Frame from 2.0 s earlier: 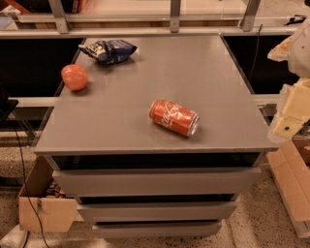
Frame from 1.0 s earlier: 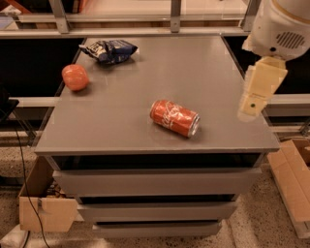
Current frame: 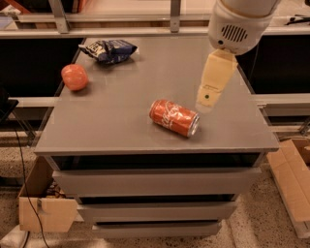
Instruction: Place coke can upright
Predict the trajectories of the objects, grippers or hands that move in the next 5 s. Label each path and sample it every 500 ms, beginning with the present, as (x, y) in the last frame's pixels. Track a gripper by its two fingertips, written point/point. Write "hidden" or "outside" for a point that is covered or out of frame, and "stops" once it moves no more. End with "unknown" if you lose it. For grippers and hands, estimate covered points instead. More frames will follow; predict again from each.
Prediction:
red coke can: (174, 118) (174, 118) (174, 118) (174, 118) (174, 118) (175, 118) (175, 119) (175, 110) (175, 90) (170, 75) (168, 72)
robot gripper: (203, 109)/(213, 40) (180, 120)/(196, 53) (157, 133)/(186, 73) (152, 131)/(187, 81) (147, 129)/(187, 89) (147, 128)/(186, 97) (158, 127)/(182, 104) (157, 116)/(180, 96) (156, 93)/(175, 75) (151, 77)/(169, 62) (149, 73)/(166, 58)

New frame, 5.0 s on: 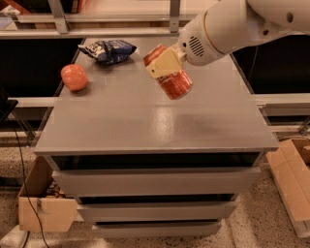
red coke can: (168, 72) (160, 68) (150, 67) (140, 70) (133, 75) (128, 80) (125, 85) (124, 85) (125, 87) (126, 89) (126, 90)
robot gripper: (149, 73)/(166, 58) (142, 67)/(158, 53) (132, 63)/(147, 51) (124, 69)/(139, 56) (117, 74)/(134, 61) (113, 80)/(130, 66) (110, 85)/(127, 71) (107, 87)/(129, 70) (103, 92)/(138, 69) (98, 98)/(147, 67) (103, 96)/(156, 62)

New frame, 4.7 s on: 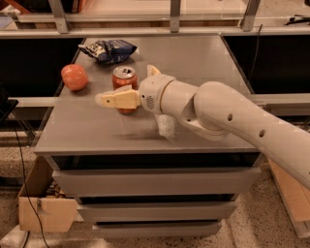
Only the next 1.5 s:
robot gripper: (96, 99)/(150, 66) (106, 94)/(159, 60) (116, 89)/(168, 53) (123, 86)/(174, 49)

